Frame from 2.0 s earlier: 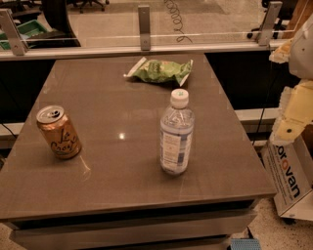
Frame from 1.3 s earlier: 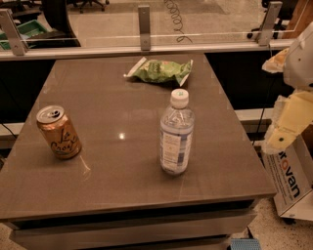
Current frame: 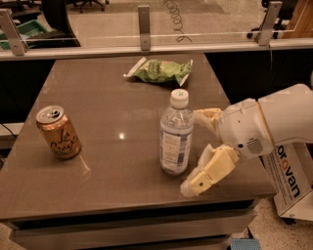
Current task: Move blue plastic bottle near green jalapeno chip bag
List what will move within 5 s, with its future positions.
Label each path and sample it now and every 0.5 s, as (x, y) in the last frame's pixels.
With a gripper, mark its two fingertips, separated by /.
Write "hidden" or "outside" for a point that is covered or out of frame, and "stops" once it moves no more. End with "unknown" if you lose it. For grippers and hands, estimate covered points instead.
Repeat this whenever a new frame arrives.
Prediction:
clear plastic bottle with blue label: (177, 135) (165, 135) (125, 166) (103, 181) (98, 186) stops
robot gripper with yellow fingers: (188, 115)/(184, 192) (160, 116)/(154, 180) (144, 127)/(139, 159) (146, 133)/(145, 142) (152, 134)/(151, 140) (146, 137)/(146, 143) (141, 141)/(141, 146) (119, 125)/(133, 186) (97, 112)/(131, 202) (79, 114)/(126, 208) (71, 127)/(125, 212)

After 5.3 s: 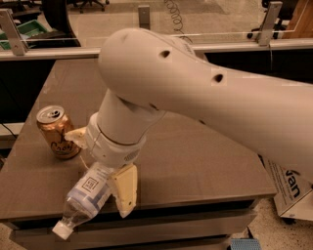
clear plastic bottle with blue label: (96, 185) (96, 185) (96, 185) (96, 183) (98, 180) (118, 165) (137, 155) (140, 139) (152, 122) (167, 104) (183, 86)
robot gripper with yellow fingers: (66, 136)/(123, 215) (65, 140)/(124, 216) (68, 149)/(116, 210) (84, 162)/(109, 198) (90, 159)/(112, 193) (109, 147)/(131, 180) (128, 137)/(152, 170) (133, 121)/(154, 154) (145, 106)/(164, 136) (161, 91)/(177, 117) (178, 77)/(191, 97)

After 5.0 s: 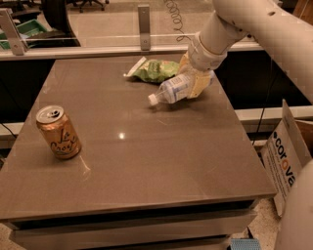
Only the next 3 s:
clear plastic bottle with blue label: (183, 86) (181, 84) (179, 82) (178, 80) (182, 83) stops
green jalapeno chip bag: (160, 71) (158, 69) (155, 66) stops
robot gripper with yellow fingers: (178, 77)/(191, 97) (175, 74)/(188, 95) (173, 72)/(185, 94) (170, 62)/(186, 92) (168, 43)/(194, 97) (177, 39)/(201, 96) (199, 30)/(221, 93)

